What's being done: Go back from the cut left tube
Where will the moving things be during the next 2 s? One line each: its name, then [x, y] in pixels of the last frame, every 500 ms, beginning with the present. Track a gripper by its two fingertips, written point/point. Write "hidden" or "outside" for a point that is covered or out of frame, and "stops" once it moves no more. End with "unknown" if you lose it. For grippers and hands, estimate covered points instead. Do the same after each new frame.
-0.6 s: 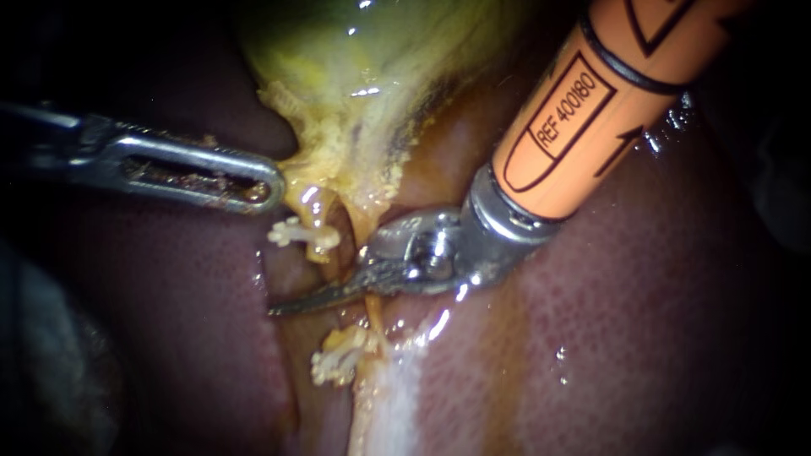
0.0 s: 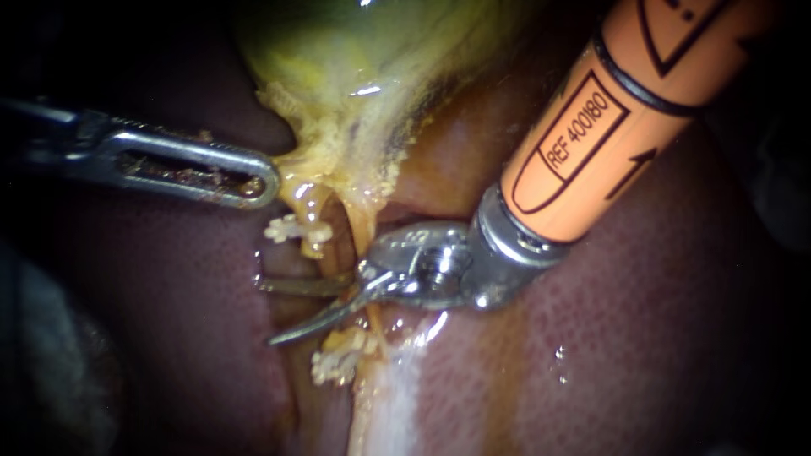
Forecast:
left gripper: [278, 180]/[275, 189] [274, 173]/[271, 182] [270, 166]/[267, 175] [281, 172]/[279, 181] [316, 189]/[314, 198]
right gripper: [256, 284]/[267, 342] [354, 255]/[359, 326] [452, 225]/[451, 310] [528, 218]/[527, 299] [532, 217]/[530, 299]

